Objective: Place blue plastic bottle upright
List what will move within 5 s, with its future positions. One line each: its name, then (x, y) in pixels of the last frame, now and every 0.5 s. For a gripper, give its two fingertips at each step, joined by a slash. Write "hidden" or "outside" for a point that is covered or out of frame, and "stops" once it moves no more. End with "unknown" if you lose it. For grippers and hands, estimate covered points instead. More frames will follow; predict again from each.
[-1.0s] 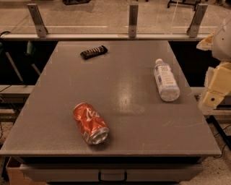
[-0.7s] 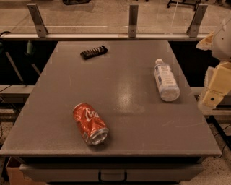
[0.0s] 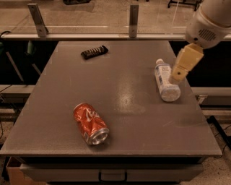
clear plastic bottle with blue-white label: (166, 80) (166, 80) (166, 80) (166, 80) (166, 79) (164, 74) (160, 61) (156, 47) (155, 40) (154, 44) (153, 48)
robot gripper with yellow fingers: (173, 81)/(188, 60) (155, 72)/(177, 56) (144, 74)/(174, 60) (144, 77)/(176, 66) (148, 76)/(172, 68) (150, 69)/(165, 63) (146, 54)/(157, 46) (142, 39)/(148, 30) (144, 33)/(147, 22) (148, 41)/(149, 25) (149, 48)/(149, 29)

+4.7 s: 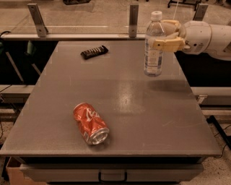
clear plastic bottle with blue-white label: (154, 46) (152, 50) (151, 54) (150, 58) (149, 60) (148, 58) (146, 56) (146, 55) (148, 58) stops
robot gripper with yellow fingers: (149, 43)/(150, 26) (148, 50)/(148, 31) (148, 57)/(147, 37) (147, 60)/(145, 40) (147, 65)/(144, 43) (151, 70)/(146, 40) (156, 75)/(148, 36) (158, 78)/(149, 35) (157, 78)/(148, 37) (159, 78)/(149, 35) (174, 72)/(168, 31)

